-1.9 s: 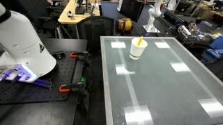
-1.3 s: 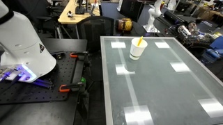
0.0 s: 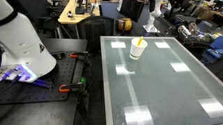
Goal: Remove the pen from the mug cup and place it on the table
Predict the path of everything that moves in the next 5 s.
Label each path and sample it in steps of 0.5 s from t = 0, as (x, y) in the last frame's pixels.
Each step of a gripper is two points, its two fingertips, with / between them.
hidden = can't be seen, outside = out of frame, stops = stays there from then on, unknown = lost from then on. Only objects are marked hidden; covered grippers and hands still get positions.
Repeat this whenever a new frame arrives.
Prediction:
gripper: (172, 18)/(153, 12) (157, 25)/(142, 17) (152, 28)/(138, 20) (152, 29)/(137, 21) (150, 32)/(136, 25) (145, 35)/(137, 32) (145, 38)/(138, 35) (144, 41)/(139, 39) (143, 44)/(138, 41) (143, 44)/(139, 42) (142, 44)/(141, 43)

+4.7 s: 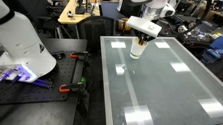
yellow pen: (139, 47) (139, 45) (140, 44) (146, 36) (158, 30) (167, 28) (171, 28) (177, 29) (183, 32) (180, 40) (172, 51)
gripper: (142, 44)/(140, 43) (143, 44)/(141, 43) (144, 39)/(142, 39) (149, 30)/(147, 30) (161, 21)/(158, 21) (169, 19)/(166, 20) (168, 22)/(165, 22) (182, 24)/(179, 24) (187, 27)/(184, 27) (183, 36)/(181, 36) (174, 48)/(172, 48)

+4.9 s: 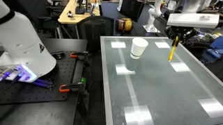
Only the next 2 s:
yellow pen: (173, 49) (169, 56) (165, 62) (163, 65) (161, 67)
gripper: (176, 45)/(174, 45) (171, 55)/(168, 54) (169, 60)/(164, 58) (177, 58)/(163, 54) (191, 44)/(170, 42)

